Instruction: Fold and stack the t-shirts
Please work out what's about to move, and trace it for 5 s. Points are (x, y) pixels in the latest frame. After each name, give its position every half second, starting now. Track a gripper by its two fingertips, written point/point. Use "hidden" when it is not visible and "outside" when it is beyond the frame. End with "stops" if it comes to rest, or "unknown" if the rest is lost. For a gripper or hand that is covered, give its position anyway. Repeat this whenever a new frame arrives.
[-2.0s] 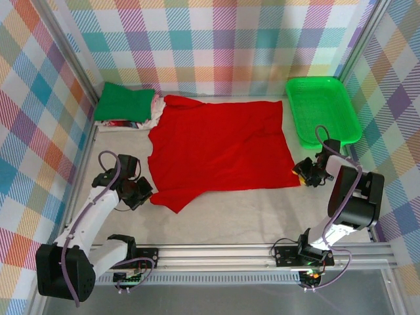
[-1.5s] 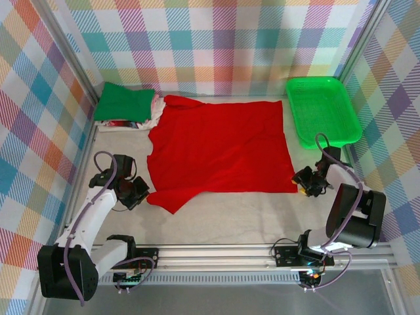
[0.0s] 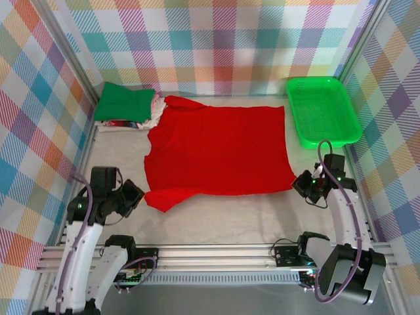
red t-shirt: (217, 152) (216, 143) (216, 141) (216, 140) (216, 139) (216, 138) (216, 138) (216, 139) (217, 147) (217, 151) (217, 151)
robot's left gripper: (143, 195)/(143, 195) (144, 159)/(144, 159) (146, 142)/(146, 142) (146, 139)/(146, 138) (147, 137)/(147, 137) (143, 115)/(155, 109) (149, 162)/(159, 157) (154, 168)/(162, 163) (151, 179)/(159, 175) (150, 162)/(158, 157) (163, 161)/(171, 157)
robot's right gripper: (294, 186)/(294, 186) (297, 172)/(297, 172) (294, 168)/(294, 168) (293, 160)/(293, 160) (289, 152)/(289, 152) (289, 130)/(294, 134) (276, 155)/(278, 156) (278, 154)/(279, 155) (283, 178)/(284, 178) (274, 163)/(276, 164) (266, 158)/(269, 160)

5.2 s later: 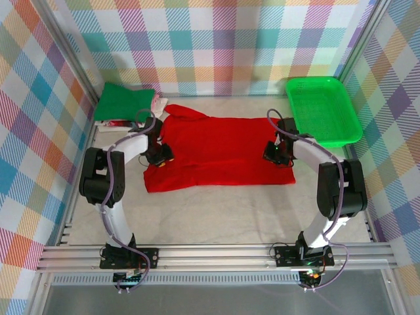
red t-shirt: (217, 151) (217, 151) (218, 149) (219, 148) (218, 148) (218, 148) (217, 151) (215, 159) stops
robot's left gripper: (165, 163)/(171, 160) (169, 158)/(170, 158) (194, 125)/(194, 125) (187, 135)/(198, 135) (144, 165)/(156, 160) (149, 170)/(150, 170) (144, 173)/(146, 172) (137, 191)/(148, 185) (153, 125)/(163, 120) (165, 128)/(173, 123) (171, 119)/(171, 119)
robot's right gripper: (265, 157)/(268, 159) (264, 157)/(267, 159) (264, 157)/(267, 159) (263, 157)/(267, 159) (263, 156)/(267, 158) (262, 160)/(266, 162) (268, 164)/(272, 167) (270, 172)/(274, 175) (259, 139)/(264, 141) (257, 141)/(262, 143) (256, 141)/(262, 143)

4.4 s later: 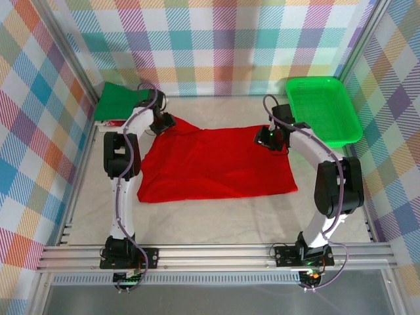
robot's left gripper: (164, 131)/(172, 126) (170, 121)/(171, 120) (172, 114)/(172, 114) (174, 103)/(174, 103) (170, 107)/(171, 107) (168, 114)/(168, 114) (168, 114)/(168, 114) (168, 117)/(168, 117) (166, 117)/(166, 117) (164, 122)/(164, 122) (160, 139)/(161, 138)
robot's right gripper: (257, 141)/(262, 143) (256, 141)/(262, 143) (256, 137)/(262, 139) (259, 131)/(267, 134) (266, 126)/(277, 131) (264, 121)/(275, 126) (264, 124)/(275, 128) (267, 122)/(271, 123) (273, 127)/(273, 127) (277, 123)/(277, 123) (278, 126)/(278, 126)

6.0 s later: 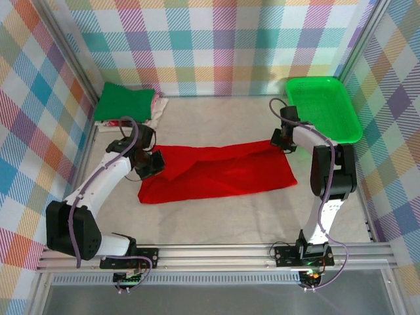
robot's left gripper: (161, 170)/(161, 170) (161, 175)/(167, 172) (172, 158)/(175, 157) (172, 155)/(174, 154) (193, 129)/(194, 128) (209, 122)/(212, 121) (178, 133)/(181, 132) (201, 116)/(203, 115) (209, 115)/(214, 113) (193, 124)/(198, 122) (191, 132)/(196, 129)
robot's right gripper: (280, 144)/(280, 144) (282, 144)/(289, 147) (260, 142)/(265, 143) (259, 151)/(264, 151) (248, 189)/(253, 189) (246, 168)/(253, 170) (224, 132)/(225, 132) (230, 133)/(230, 133) (233, 120)/(233, 120) (225, 126)/(225, 126) (218, 127)/(223, 127)

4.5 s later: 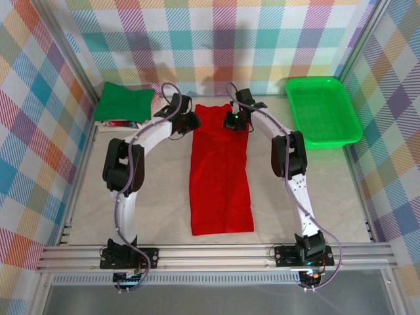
robot's left gripper: (193, 126)/(198, 123) (191, 132)/(196, 130) (188, 128)/(193, 125) (187, 128)/(192, 125) (196, 126)/(201, 123) (204, 126)/(208, 124) (209, 125)/(212, 124) (208, 129)/(208, 129) (206, 126)/(206, 126) (205, 126)/(205, 126) (200, 126)/(200, 126)
robot's right gripper: (225, 126)/(225, 126) (217, 126)/(222, 126) (202, 127)/(211, 121) (207, 128)/(210, 127) (213, 125)/(213, 125) (215, 124)/(215, 124) (215, 124)/(216, 124) (215, 123)/(216, 123) (220, 119)/(229, 120) (228, 115)/(237, 118) (231, 115)/(241, 117)

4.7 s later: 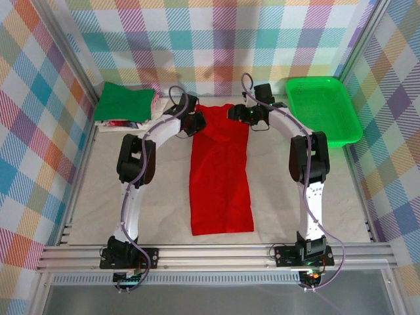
red t-shirt: (220, 171) (220, 171) (219, 173) (219, 172) (217, 167) (212, 156) (209, 150) stops
robot's left gripper: (204, 127)/(204, 126) (197, 129)/(197, 129) (190, 147)/(194, 145) (194, 112)/(198, 110) (200, 121)/(203, 120) (198, 101)/(201, 98) (189, 90)/(196, 80) (171, 124)/(181, 120) (171, 194)/(179, 190) (175, 206)/(183, 202) (180, 203)/(187, 200)
robot's right gripper: (228, 116)/(237, 118) (231, 113)/(242, 116) (232, 116)/(243, 119) (234, 119)/(234, 119) (233, 126)/(233, 126) (233, 112)/(233, 112) (231, 88)/(235, 90) (234, 153)/(242, 154) (236, 186)/(243, 189) (234, 186)/(241, 189) (234, 187)/(240, 190)

